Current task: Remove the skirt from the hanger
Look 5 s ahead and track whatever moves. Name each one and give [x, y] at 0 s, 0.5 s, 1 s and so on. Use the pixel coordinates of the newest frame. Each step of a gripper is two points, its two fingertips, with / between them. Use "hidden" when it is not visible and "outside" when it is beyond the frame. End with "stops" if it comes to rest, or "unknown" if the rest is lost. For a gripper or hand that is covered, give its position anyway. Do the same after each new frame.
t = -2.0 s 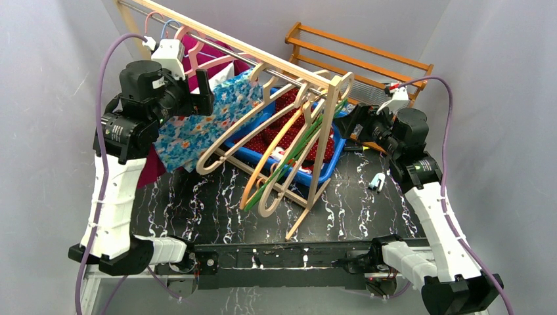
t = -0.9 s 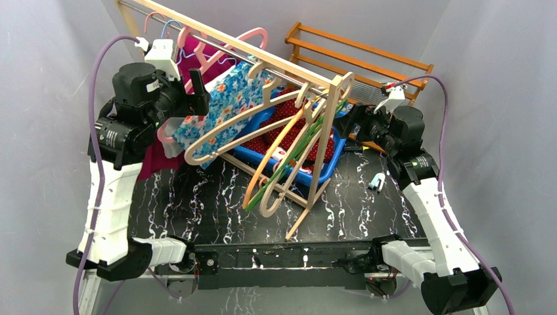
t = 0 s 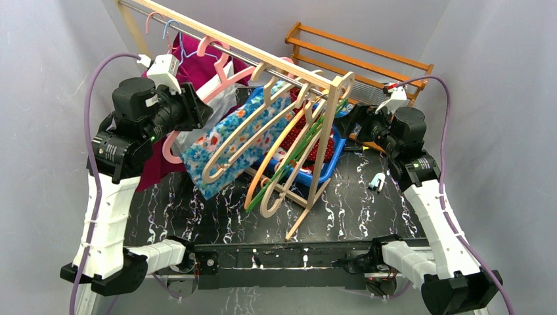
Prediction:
blue floral skirt: [235, 139] [226, 139] [230, 139] [238, 139] [249, 127] [256, 110] [257, 99] [263, 100] [271, 103] [277, 102] [281, 104]
thick pink plastic hanger: [225, 101] [219, 102] [221, 103] [225, 101] [232, 90] [239, 73] [242, 58] [247, 60] [254, 66] [259, 66] [262, 68]
robot's left gripper: [202, 110]/[211, 110] [195, 123]/[214, 122] [209, 125]/[212, 125] [214, 129]/[215, 129] [216, 113]/[216, 113] [226, 99]/[226, 98] [229, 81]/[229, 81] [236, 93]/[236, 93] [247, 99]/[248, 99] [247, 89]/[248, 89] [250, 92]/[250, 91]
robot's right gripper: [335, 120]/[357, 120] [335, 120]/[357, 120] [335, 120]/[358, 120] [335, 120]/[358, 120] [335, 120]/[358, 120] [335, 120]/[358, 120] [335, 120]/[358, 120] [347, 115]/[369, 122] [325, 115]/[334, 123] [297, 116]/[298, 125] [289, 115]/[286, 123]

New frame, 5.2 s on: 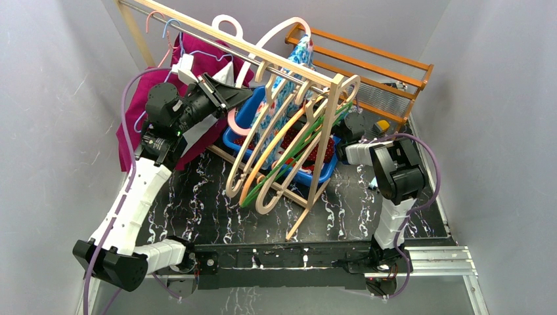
blue floral skirt: [282, 106] [281, 106] [266, 115] [309, 136] [311, 130] [306, 124] [301, 127] [299, 127] [299, 127] [299, 131] [299, 132]
thick pink plastic hanger: [263, 70] [261, 72] [231, 85] [218, 78] [217, 78] [216, 78] [217, 81] [218, 87] [218, 94] [227, 110] [247, 113]
robot's left gripper: [251, 93]/[251, 93] [249, 96]/[249, 96] [221, 109]/[221, 109] [209, 106]/[210, 106] [210, 109]/[210, 108] [209, 109]/[209, 109] [211, 110]/[211, 110] [202, 120]/[202, 120] [201, 120]/[201, 120] [208, 130]/[209, 130] [219, 131]/[219, 131]
robot's right gripper: [288, 113]/[285, 121] [287, 113]/[287, 113] [325, 118]/[325, 118] [361, 96]/[361, 96] [367, 52]/[367, 52] [317, 78]/[317, 78] [312, 116]/[312, 116] [294, 144]/[294, 144] [320, 122]/[327, 127] [310, 104]/[315, 108] [301, 122]/[308, 125]

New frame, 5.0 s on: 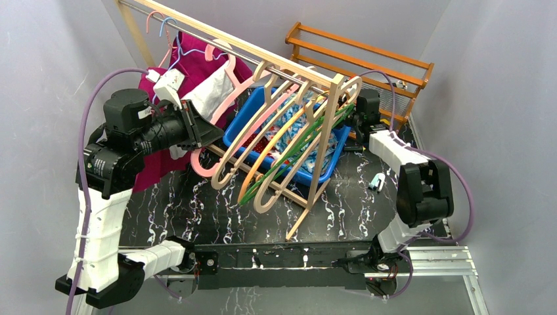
thick pink plastic hanger: [246, 113] [256, 106] [259, 95] [261, 97] [263, 102] [264, 112] [271, 118] [277, 122] [263, 113] [255, 111] [250, 112]
robot's left gripper: [222, 132]/[223, 132] [231, 128]/[232, 128] [236, 117]/[237, 117] [235, 121]/[235, 121] [236, 129]/[236, 129] [236, 138]/[237, 138] [239, 144]/[239, 144] [242, 149]/[243, 150] [201, 129]/[221, 132] [163, 98]/[196, 92] [149, 83]/[185, 78]
robot's right gripper: [307, 115]/[318, 119] [331, 117]/[346, 122] [332, 118]/[348, 123] [332, 119]/[348, 123] [333, 119]/[348, 124] [333, 119]/[349, 124] [333, 119]/[349, 123] [333, 119]/[349, 124] [333, 119]/[350, 123] [331, 124]/[346, 126] [330, 126]/[345, 128]

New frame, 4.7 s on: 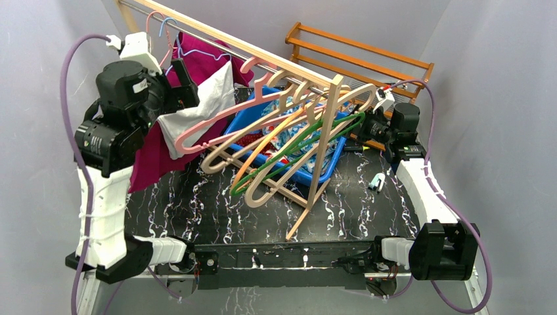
white skirt: [196, 111] [197, 111] [203, 110] [212, 107] [219, 108] [224, 115] [220, 116] [214, 117] [212, 117] [217, 115] [225, 119]
light blue wire hanger: [181, 78] [181, 78] [185, 81] [193, 84] [199, 85] [204, 89] [203, 89] [201, 89] [201, 86] [207, 76] [218, 79]
robot's left gripper: [161, 92]/[194, 86] [151, 85]/[186, 80] [176, 102]/[197, 100] [186, 116]/[195, 114] [192, 111]/[200, 110] [191, 109]/[208, 105] [200, 107]/[205, 105] [200, 105]/[201, 105] [202, 100]/[202, 100] [210, 84]/[210, 84] [223, 97]/[223, 97]

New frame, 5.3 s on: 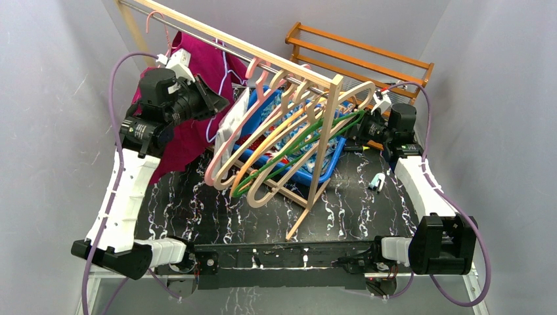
white skirt: [232, 127] [257, 125] [263, 125] [270, 125] [271, 126] [272, 127] [285, 126] [296, 125] [304, 126] [310, 128] [307, 136]
light blue wire hanger: [226, 92] [241, 96] [246, 96] [252, 97] [253, 100] [254, 103] [248, 109] [243, 113] [229, 116] [215, 117] [196, 103]
robot's left gripper: [227, 102]/[227, 102] [242, 103]/[242, 103] [250, 106]/[250, 106] [253, 106]/[253, 106] [254, 108]/[254, 108] [254, 110]/[254, 110] [238, 111]/[238, 111] [232, 118]/[232, 118] [219, 120]/[219, 120] [194, 120]/[194, 120] [179, 113]/[179, 113]
robot's right gripper: [329, 126]/[342, 130] [322, 123]/[331, 128] [309, 123]/[312, 128] [280, 131]/[284, 137] [270, 128]/[273, 135] [269, 129]/[269, 130] [289, 130]/[289, 130] [337, 121]/[337, 121] [341, 121]/[341, 121] stops

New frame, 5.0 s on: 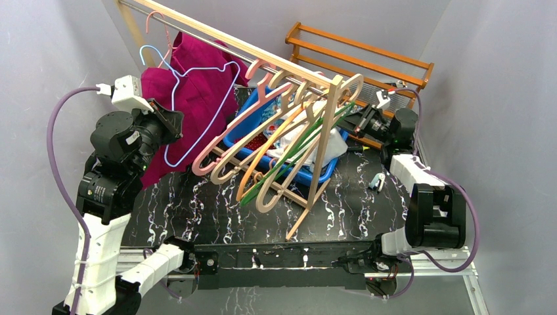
white skirt: [308, 136] [295, 137] stops
light blue wire hanger: [196, 103] [200, 103] [211, 108] [222, 112] [231, 103] [239, 96] [241, 88] [240, 92] [243, 101] [248, 110] [253, 119]
robot's left gripper: [180, 113]/[180, 113] [183, 113]/[183, 113] [190, 117]/[190, 117] [199, 124]/[199, 124] [214, 115]/[214, 115] [217, 104]/[217, 104] [219, 96]/[219, 96] [219, 92]/[219, 92] [218, 111]/[218, 111] [228, 126]/[228, 126] [225, 125]/[230, 130]
robot's right gripper: [333, 119]/[333, 119] [300, 127]/[300, 127] [295, 134]/[299, 135] [311, 136]/[326, 139] [318, 134]/[336, 137] [321, 135]/[339, 137] [322, 135]/[340, 137] [322, 134]/[341, 136] [323, 130]/[342, 132] [326, 126]/[345, 128] [328, 128]/[348, 130]

